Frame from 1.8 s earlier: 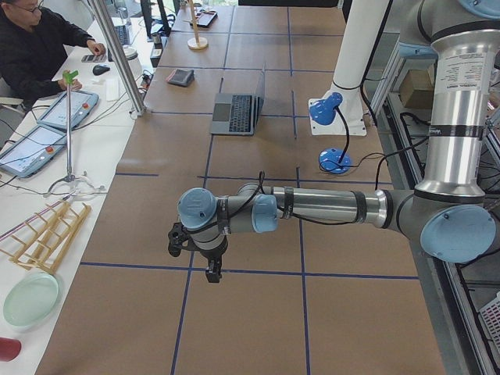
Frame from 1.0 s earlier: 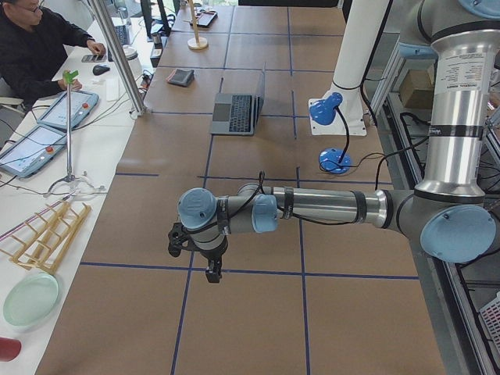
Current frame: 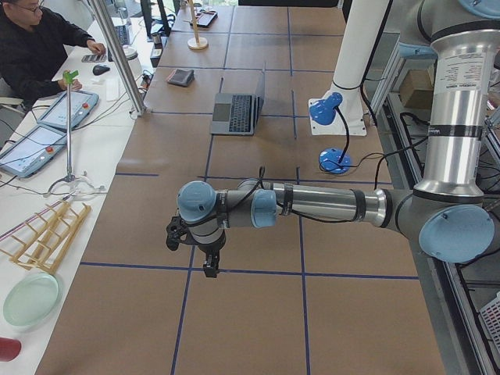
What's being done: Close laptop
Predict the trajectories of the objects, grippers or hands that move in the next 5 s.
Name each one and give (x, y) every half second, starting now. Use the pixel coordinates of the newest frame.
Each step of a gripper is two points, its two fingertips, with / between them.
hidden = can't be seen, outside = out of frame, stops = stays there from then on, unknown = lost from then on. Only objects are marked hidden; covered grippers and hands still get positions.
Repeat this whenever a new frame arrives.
robot's left gripper: (214, 266)/(218, 237) (214, 210)/(216, 185) (233, 136)/(230, 114) (264, 90)/(258, 71) (282, 77)/(282, 75) (294, 78)/(294, 77) (295, 84)/(295, 83) (289, 90)/(289, 90) (284, 96)/(284, 96) (275, 97)/(275, 97) (262, 98)/(262, 98)
robot's right gripper: outside outside (252, 0)/outside (258, 10)/(259, 8) (272, 30)/(272, 30) (286, 44)/(286, 44) (292, 67)/(292, 67) (288, 77)/(288, 77) (281, 78)/(281, 78) (273, 77)/(273, 77) (262, 75)/(262, 75)

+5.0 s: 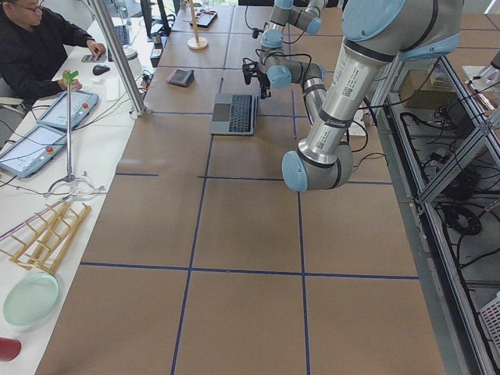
robot's left gripper: (262, 98)/(262, 98) (250, 100)/(250, 100) (236, 109)/(236, 109) (228, 116)/(228, 116) (225, 124)/(225, 124) (221, 124)/(221, 124) (214, 130)/(212, 121) (195, 163)/(196, 145) (182, 217)/(190, 195) (208, 265)/(215, 238) (219, 272)/(225, 244)
robot's right gripper: (263, 75)/(263, 75) (248, 80)/(248, 80) (239, 84)/(239, 84) (234, 87)/(234, 87) (229, 80)/(229, 80) (228, 74)/(228, 74) (228, 60)/(229, 59) (235, 41)/(234, 34) (241, 21)/(238, 13) (248, 9)/(245, 3) (253, 7)/(251, 1)

